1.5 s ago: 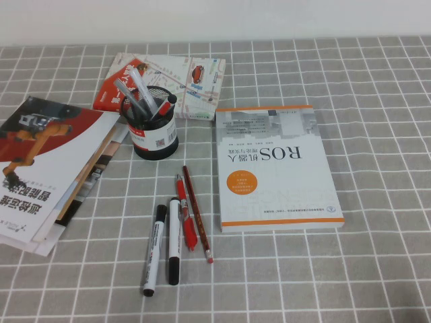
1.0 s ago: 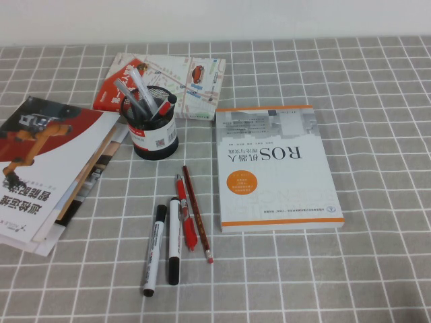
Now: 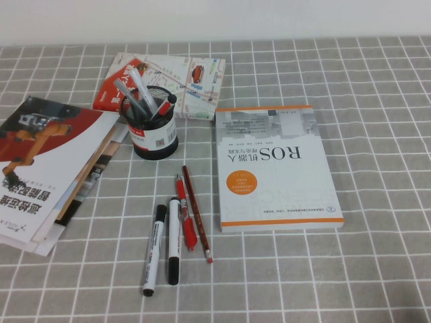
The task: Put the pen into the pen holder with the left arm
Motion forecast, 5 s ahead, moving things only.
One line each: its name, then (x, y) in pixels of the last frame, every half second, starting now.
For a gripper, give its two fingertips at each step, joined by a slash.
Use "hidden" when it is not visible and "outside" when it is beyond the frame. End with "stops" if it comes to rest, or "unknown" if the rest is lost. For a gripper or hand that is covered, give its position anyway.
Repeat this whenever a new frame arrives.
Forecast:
white marker with black cap: (155, 250) (155, 250) (155, 250) (155, 250) (155, 250) (155, 250) (151, 250) (144, 250) (141, 214) (141, 124) (150, 76)
robot's left gripper: outside outside (43, 240)/(43, 240) (136, 219)/(136, 219) (150, 224)/(152, 224) (142, 233)/(160, 236) (142, 241)/(160, 244) (144, 244)/(151, 246) (149, 220)/(155, 222) (136, 115)/(144, 116) (148, 73)/(156, 75)

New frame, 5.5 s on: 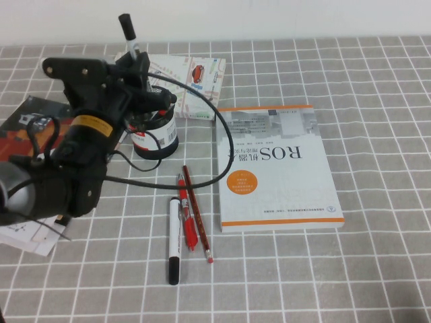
white marker with black cap: (139, 63) (136, 75) (135, 79) hidden hidden hidden (133, 114) stops
robot's left gripper: (137, 58)/(145, 58) (133, 69)/(140, 70) (132, 75)/(139, 75) (131, 78)/(148, 81) (121, 54)/(128, 55) (77, 70)/(77, 70) (2, 184)/(2, 184) (8, 249)/(9, 249) (4, 273)/(4, 273) outside outside

